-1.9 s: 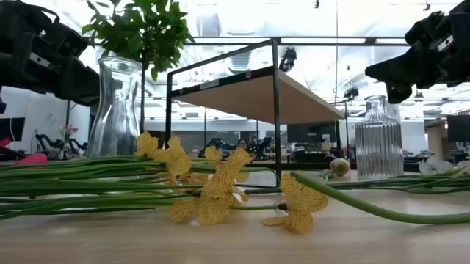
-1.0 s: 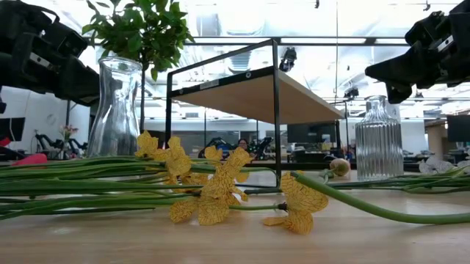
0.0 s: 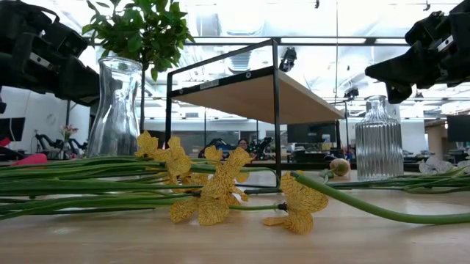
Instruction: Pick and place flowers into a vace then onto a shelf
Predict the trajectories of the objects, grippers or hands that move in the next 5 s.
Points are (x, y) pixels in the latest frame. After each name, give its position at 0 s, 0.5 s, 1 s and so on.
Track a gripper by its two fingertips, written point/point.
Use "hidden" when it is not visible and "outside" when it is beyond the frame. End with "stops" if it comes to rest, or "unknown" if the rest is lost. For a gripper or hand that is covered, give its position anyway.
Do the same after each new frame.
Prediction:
robot's right gripper: (366, 71)/(366, 71) (366, 71)/(366, 71) (366, 71)/(366, 71) (366, 71)/(366, 71) (366, 71)/(366, 71) (366, 71)/(366, 71) (366, 71)/(366, 71) (366, 71)/(366, 71) (366, 70)/(366, 70) (365, 54)/(365, 54) (368, 33)/(368, 33)

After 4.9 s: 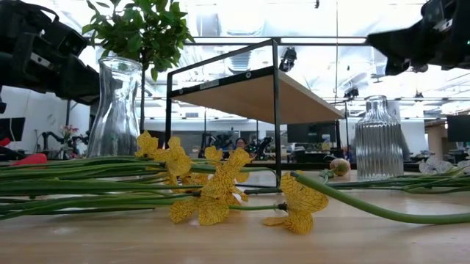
pink tulip: (21, 161) (21, 161) (21, 161) (21, 161) (21, 161) (21, 161) (23, 161) (30, 161) (37, 161) (57, 87) (78, 32)
robot's left gripper: (119, 85)/(119, 85) (120, 82)/(120, 82) (124, 47)/(113, 28) (111, 69)/(109, 50) (79, 117)/(89, 104) (27, 130)/(47, 118) outside outside outside (37, 93)/(37, 92) outside
robot's right gripper: (367, 37)/(367, 37) (367, 37)/(367, 37) (365, 49)/(365, 49) (365, 49)/(365, 49) (365, 49)/(365, 49) (365, 48)/(365, 48) (365, 48)/(365, 48) (365, 54)/(365, 54) (365, 56)/(365, 56) stops

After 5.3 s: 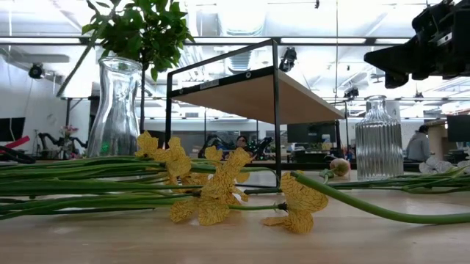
pink tulip: (92, 43) (127, 39) (136, 48) (137, 56) (136, 58) (135, 61) (131, 62) (123, 62) (122, 64) stops
smooth clear glass vase: (116, 112) (116, 112) (116, 112) (117, 113) (119, 116) (121, 119) (117, 120) (106, 121) (96, 121) stops
robot's left gripper: outside outside outside outside (166, 14)/(167, 13) (157, 8)/(157, 7) (143, 14)/(143, 14) (128, 34)/(128, 33) (124, 21)/(128, 8) (123, 1)/outside (101, 48)/(110, 33)
robot's right gripper: (365, 57)/(365, 57) (365, 57)/(365, 57) (365, 58)/(365, 58) (365, 59)/(365, 59) (365, 57)/(365, 57) (367, 35)/(367, 35) (371, 19)/(371, 19) stops

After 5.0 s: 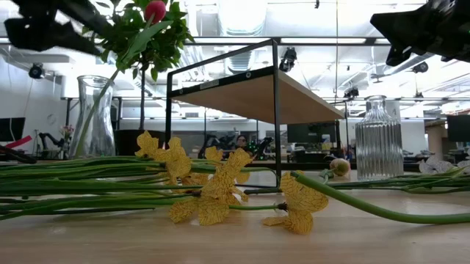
pink tulip: hidden hidden hidden hidden hidden hidden hidden hidden (40, 157) (50, 100) (61, 58)
robot's left gripper: (101, 48)/(110, 33) (84, 87)/(98, 79) (70, 115)/(90, 111) (67, 127)/(87, 123) (70, 129)/(90, 126) (69, 156)/(88, 149) (71, 169)/(90, 162) (76, 169)/(77, 168) (78, 151)/(79, 151) (84, 93)/(84, 93) (102, 63)/(102, 63)

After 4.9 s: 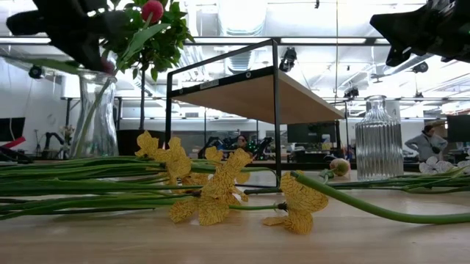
pink tulip: (59, 65) (70, 31) hidden hidden hidden hidden (104, 40) (108, 49) (112, 57) stops
robot's left gripper: (99, 68)/(99, 68) (110, 25)/(111, 24) outside outside outside outside outside outside outside outside outside

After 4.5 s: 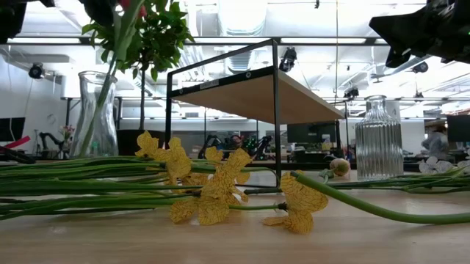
pink tulip: (114, 59) (112, 59) (111, 59) stops
robot's left gripper: outside outside outside outside outside outside outside outside outside (13, 72)/outside (2, 138)/outside

